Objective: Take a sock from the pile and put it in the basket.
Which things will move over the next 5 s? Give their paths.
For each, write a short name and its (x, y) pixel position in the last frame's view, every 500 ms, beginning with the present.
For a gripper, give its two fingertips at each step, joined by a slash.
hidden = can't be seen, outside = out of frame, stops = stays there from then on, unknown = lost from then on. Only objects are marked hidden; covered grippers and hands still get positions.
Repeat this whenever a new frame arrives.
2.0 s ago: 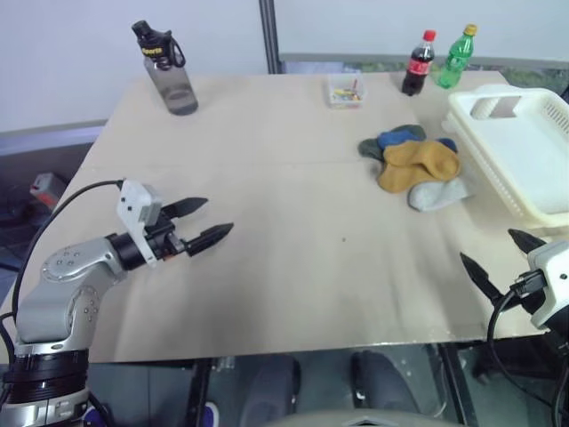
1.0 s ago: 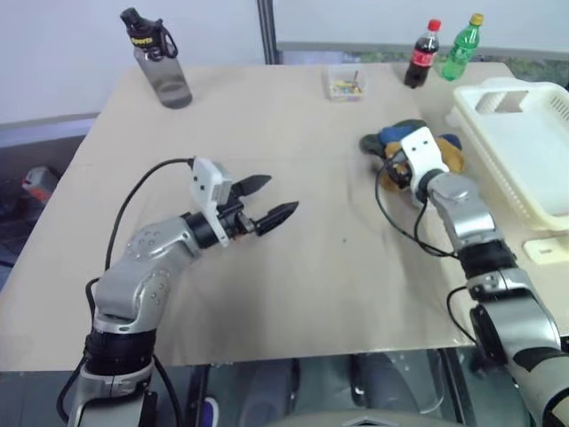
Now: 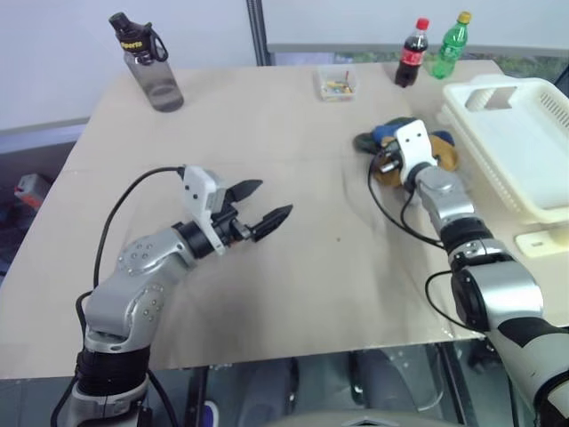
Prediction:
mustard yellow sock: (421, 151) (418, 151) (418, 151) (390, 170) (308, 226) (300, 230) (299, 232) (301, 242) (308, 242) (283, 237) (296, 245)
left gripper: (263, 181)/(293, 205) (270, 181)/(300, 206) (269, 183)/(298, 207) (262, 191)/(291, 213) (244, 212)/(270, 229) (250, 230)/(275, 245) (266, 231)/(275, 238) (261, 238)/(276, 252) (269, 242)/(275, 246) (244, 231)/(249, 233) (307, 242)/(312, 245)
right gripper: (384, 152)/(407, 146) (389, 149)/(397, 146) (388, 149)/(396, 146) (359, 170)/(367, 166) (275, 238)/(283, 232) (299, 228)/(313, 208) (329, 232)/(336, 228) (334, 243)/(349, 223) (364, 260)/(378, 236) (366, 271)/(393, 230) (375, 267)/(406, 231)

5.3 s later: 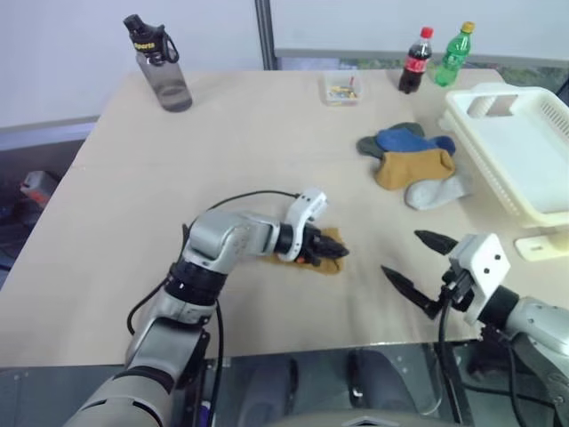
mustard yellow sock: (304, 250) (314, 248) (332, 255) (350, 262) (357, 264) (351, 263) stops
mustard yellow sock: (413, 168) (419, 169) (425, 171) (421, 169) (423, 170) (413, 167) (412, 166) (415, 166) (413, 165) (372, 178) (325, 198)
left gripper: (346, 248)/(349, 253) (320, 241)/(324, 245) (301, 243)/(306, 247) (312, 231)/(324, 247) (378, 190)/(389, 204) (380, 161)/(391, 177) (336, 170)/(349, 188) (287, 186)/(300, 207) (267, 193)/(281, 215) (259, 200)/(273, 223) (244, 224)/(258, 241)
right gripper: (380, 265)/(413, 231) (361, 258)/(382, 239) (363, 258)/(371, 254) (381, 262)/(400, 248) (416, 228)/(462, 205) (418, 207)/(468, 183) (404, 192)/(443, 174) (387, 177)/(414, 167) (380, 173)/(393, 168) (340, 188)/(348, 184) (296, 212)/(309, 199)

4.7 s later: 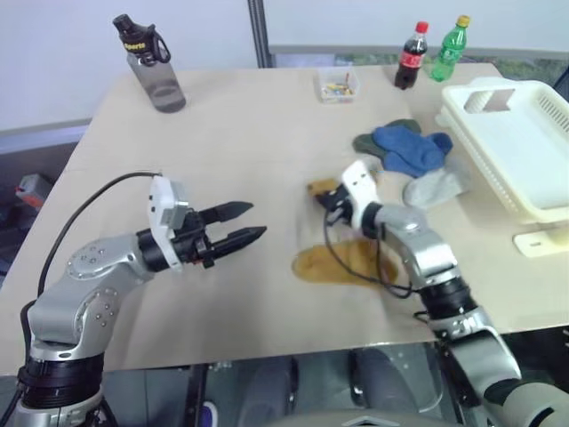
mustard yellow sock: (347, 262) (350, 263) (354, 263) (354, 262) (351, 262) (359, 265) (358, 265) stops
mustard yellow sock: (345, 186) (311, 206) (318, 205) (325, 202) (314, 204) (251, 197) (277, 202) (303, 207) (327, 212) (344, 239) (358, 261)
left gripper: (254, 205)/(268, 228) (236, 237)/(252, 250) (282, 227)/(297, 233) (301, 217)/(307, 220) (284, 220)/(289, 222) (266, 180)/(271, 184) (277, 193)/(282, 197) (287, 207)/(293, 210) (295, 213)/(301, 216) (307, 238)/(312, 241) (316, 257)/(321, 262)
right gripper: (314, 197)/(321, 192) (284, 222)/(301, 204) (338, 236)/(358, 207) (373, 254)/(403, 213) (373, 257)/(405, 217) (375, 262)/(405, 223) (365, 245)/(386, 218) (355, 227)/(368, 213) (352, 213)/(358, 208) (376, 241)/(383, 237) (394, 264)/(401, 261)

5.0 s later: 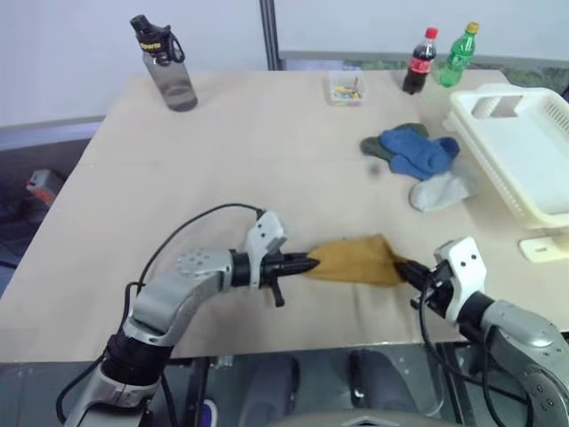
mustard yellow sock: (355, 263) (358, 263) (362, 262) (369, 262) (376, 261) (381, 261) (383, 262) (386, 263) (389, 254) (534, 100) (538, 143)
mustard yellow sock: (358, 261) (362, 260) (365, 259) (371, 258) (377, 256) (381, 258) (383, 259) (386, 261) (389, 251) (534, 97) (538, 140)
left gripper: (316, 257)/(321, 262) (300, 242)/(310, 257) (302, 235)/(314, 256) (340, 248)/(349, 264) (378, 262)/(383, 272) (374, 258)/(379, 275) (338, 241)/(344, 269) (308, 228)/(314, 265) (315, 220)/(325, 255) (350, 164)/(373, 194) (344, 170)/(367, 201)
right gripper: (394, 264)/(401, 261) (404, 259)/(409, 255) (403, 254)/(407, 249) (392, 264)/(397, 258) (380, 275)/(387, 267) (379, 275)/(391, 266) (381, 272)/(402, 260) (382, 270)/(408, 256) (389, 257)/(397, 254) (531, 113)/(538, 106) (532, 151)/(537, 140)

